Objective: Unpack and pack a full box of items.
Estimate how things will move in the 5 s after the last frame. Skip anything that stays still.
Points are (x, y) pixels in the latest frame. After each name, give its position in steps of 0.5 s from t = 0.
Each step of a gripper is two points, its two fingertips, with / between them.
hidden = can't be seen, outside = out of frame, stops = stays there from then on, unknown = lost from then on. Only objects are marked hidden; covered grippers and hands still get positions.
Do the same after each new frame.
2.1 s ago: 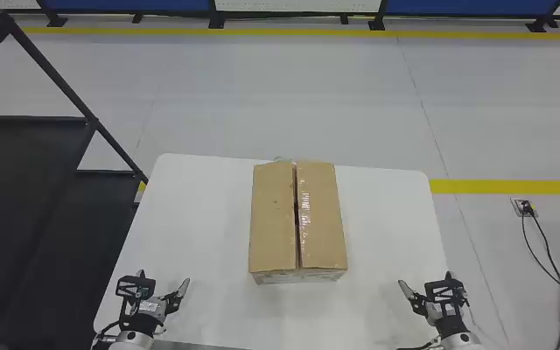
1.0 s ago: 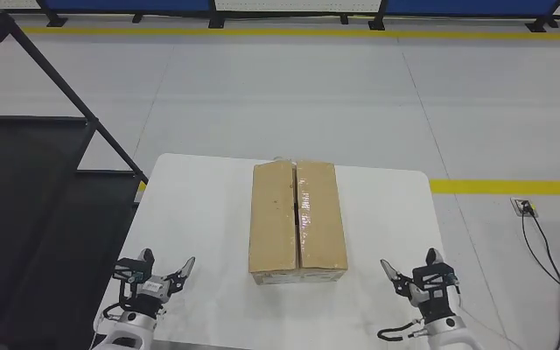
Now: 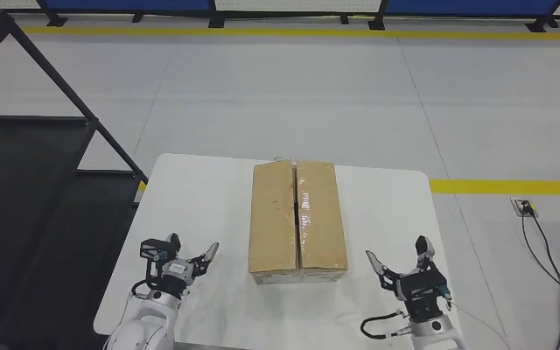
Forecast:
brown cardboard box: (297, 222) (297, 222) (299, 223) (303, 223) (307, 223) (309, 223) (311, 223) (315, 222) (318, 220) stops
clear packing tape strip: (283, 159) (283, 159) (282, 159) (279, 160) (276, 161) (274, 162) (271, 162) stops
robot's left gripper: (171, 236)/(219, 245) (179, 235)/(228, 246) (211, 234)/(257, 253) (227, 235)/(271, 257) (241, 236)/(284, 263) (247, 242)/(286, 276) (257, 242)/(295, 279) (267, 240)/(304, 278) (277, 237)/(313, 277) (272, 232)/(308, 271) (217, 223)/(260, 247)
robot's right gripper: (364, 253)/(425, 236) (349, 260)/(409, 236) (341, 272)/(397, 242) (342, 273)/(397, 242) (344, 273)/(400, 243) (344, 272)/(399, 242) (349, 271)/(406, 243) (355, 273)/(413, 246) (363, 274)/(422, 248) (345, 289)/(396, 252) (319, 294)/(369, 258)

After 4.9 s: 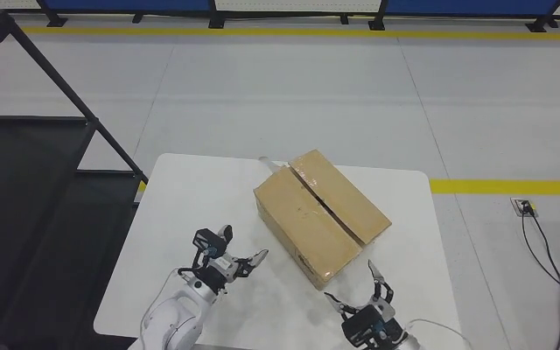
brown cardboard box: (320, 219) (320, 219) (320, 218) (324, 213) (326, 210) stops
robot's left gripper: (226, 225)/(268, 252) (203, 222)/(247, 237) (203, 222)/(247, 237) (201, 222)/(246, 237) (196, 219)/(241, 233) stops
robot's right gripper: (322, 296)/(372, 259) (312, 290)/(356, 257) (318, 280)/(361, 250) (335, 269)/(385, 246) (351, 264)/(405, 245) (352, 263)/(407, 245) (354, 260)/(411, 242) (345, 268)/(397, 243) (345, 266)/(395, 242) (353, 263)/(404, 241) (363, 258)/(417, 240)

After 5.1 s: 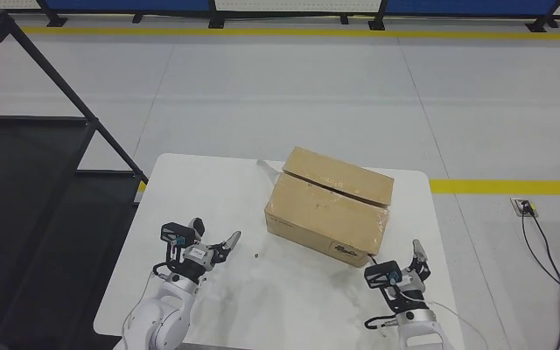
brown cardboard box: (329, 206) (329, 206) (329, 206) (329, 206) (329, 206) (327, 206) (317, 206) (310, 206) (311, 206) (316, 208) (317, 208)
clear packing tape strip: (268, 170) (268, 170) (268, 170) (268, 170) (268, 170) (266, 170) (260, 169) (257, 169) (255, 172) (254, 178) (252, 181)
robot's left gripper: (196, 219)/(241, 233) (191, 218)/(237, 229) (209, 190)/(252, 199) (220, 188)/(262, 199) (215, 193)/(258, 202) (209, 197)/(251, 205) (204, 198)/(247, 205) (200, 198)/(244, 204) (211, 197)/(253, 209) (221, 205)/(261, 224) (225, 208)/(263, 232)
robot's right gripper: (366, 256)/(421, 240) (364, 255)/(421, 238) (369, 243)/(425, 231) (377, 215)/(414, 218) (384, 203)/(409, 215) (387, 177)/(392, 200) (374, 177)/(378, 198) (367, 180)/(370, 198) (398, 191)/(399, 207) (406, 195)/(407, 210) (406, 196)/(407, 211)

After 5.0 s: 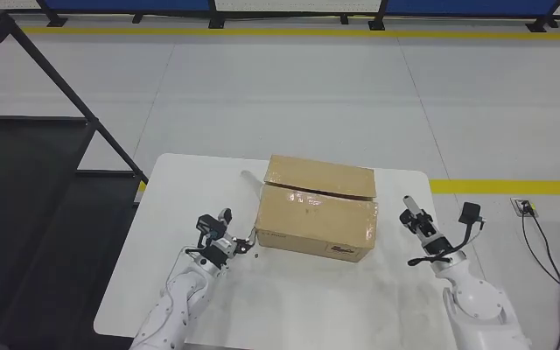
clear packing tape strip: (252, 181) (252, 181) (252, 184) (251, 191) (251, 191) (252, 190) (245, 192) (237, 200) (233, 209) (230, 215) (229, 217)
robot's left gripper: (225, 208)/(263, 232) (207, 204)/(248, 216) (226, 203)/(266, 220) (223, 205)/(263, 224) (215, 189)/(258, 205) (220, 177)/(262, 194) (208, 177)/(253, 188) (195, 192)/(241, 198) (188, 203)/(234, 208) (169, 215)/(216, 218) (147, 227)/(196, 228)
robot's right gripper: (406, 196)/(407, 211) (396, 198)/(399, 212) (393, 196)/(395, 212) (397, 196)/(398, 212) (407, 198)/(406, 215) (413, 200)/(411, 217) (413, 200)/(411, 217) (407, 195)/(405, 213) (405, 194)/(403, 211) stops

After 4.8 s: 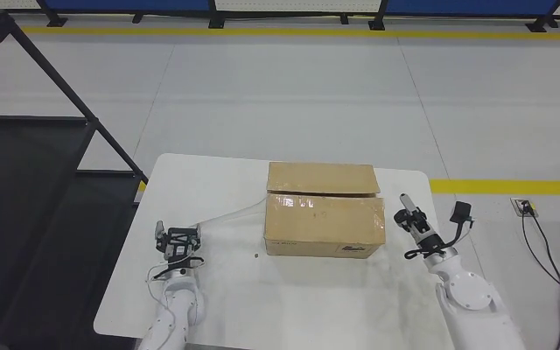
robot's left gripper: (152, 223)/(201, 224) (143, 231)/(192, 231) (153, 235)/(201, 241) (131, 236)/(187, 235) (145, 224)/(201, 224) (136, 222)/(185, 215) (137, 220)/(184, 213) (142, 218)/(190, 213) (157, 218)/(199, 214) (164, 215)/(202, 211) (173, 210)/(210, 210)
robot's right gripper: (403, 194)/(401, 212) (402, 195)/(400, 212) (403, 195)/(400, 212) (398, 191)/(398, 208) (398, 190)/(404, 206) (390, 195)/(384, 212) (378, 202)/(373, 216) (389, 194)/(381, 209) (400, 186)/(386, 201) (393, 181)/(372, 196) (398, 207)/(364, 216)

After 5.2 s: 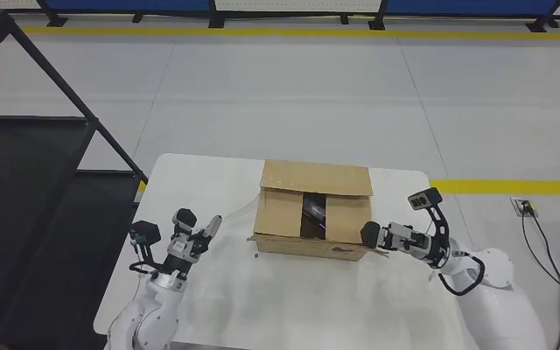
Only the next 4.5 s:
robot's left gripper: (184, 211)/(221, 218) (212, 226)/(252, 246) (219, 233)/(261, 255) (216, 231)/(259, 252) (217, 234)/(260, 255) (219, 236)/(262, 258) (221, 240)/(264, 263) stops
robot's right gripper: (392, 226)/(361, 231) (383, 248)/(360, 253) (378, 221)/(356, 236) (380, 210)/(359, 228) (378, 180)/(355, 207) (371, 160)/(354, 187) (362, 131)/(350, 159) (357, 126)/(348, 157) (363, 120)/(349, 152) (351, 114)/(348, 149)

